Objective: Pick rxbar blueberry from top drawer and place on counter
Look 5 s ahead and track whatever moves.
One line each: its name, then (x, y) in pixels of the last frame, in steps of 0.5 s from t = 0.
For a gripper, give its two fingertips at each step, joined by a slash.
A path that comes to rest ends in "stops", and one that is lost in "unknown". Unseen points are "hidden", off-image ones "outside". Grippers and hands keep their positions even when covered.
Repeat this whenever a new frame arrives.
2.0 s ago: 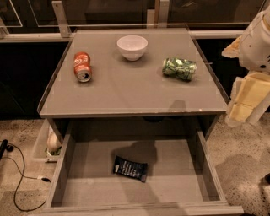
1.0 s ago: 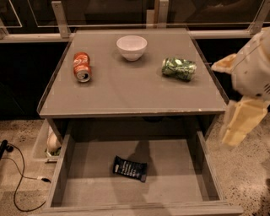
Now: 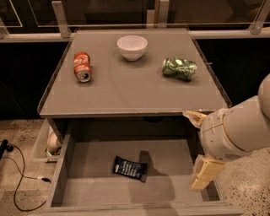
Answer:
robot gripper with yellow fingers: (183, 113)/(193, 189) (180, 116)/(186, 188) (177, 119)/(178, 188) (172, 122)/(170, 187) (165, 128)/(160, 188) (156, 134)/(150, 190) (150, 140)/(142, 192) (147, 143)/(136, 192) (142, 143)/(129, 192) (136, 153)/(129, 182) (133, 156)/(128, 176)

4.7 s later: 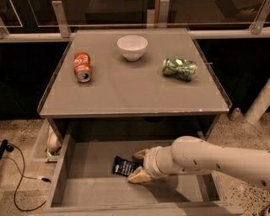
dark blue rxbar blueberry bar: (130, 169) (130, 166) (131, 164) (132, 164) (132, 161) (135, 154) (142, 135) (148, 121) (149, 115) (146, 97) (142, 88)
robot gripper with yellow fingers: (134, 156)/(129, 179) (133, 157)/(128, 175) (133, 157)/(128, 173) (134, 157)/(129, 173) (135, 154)/(130, 170) (137, 145)/(133, 162) (145, 126)/(141, 144) (151, 111)/(146, 131) (152, 104)/(147, 124) (150, 87)/(146, 104) (146, 79)/(142, 95)

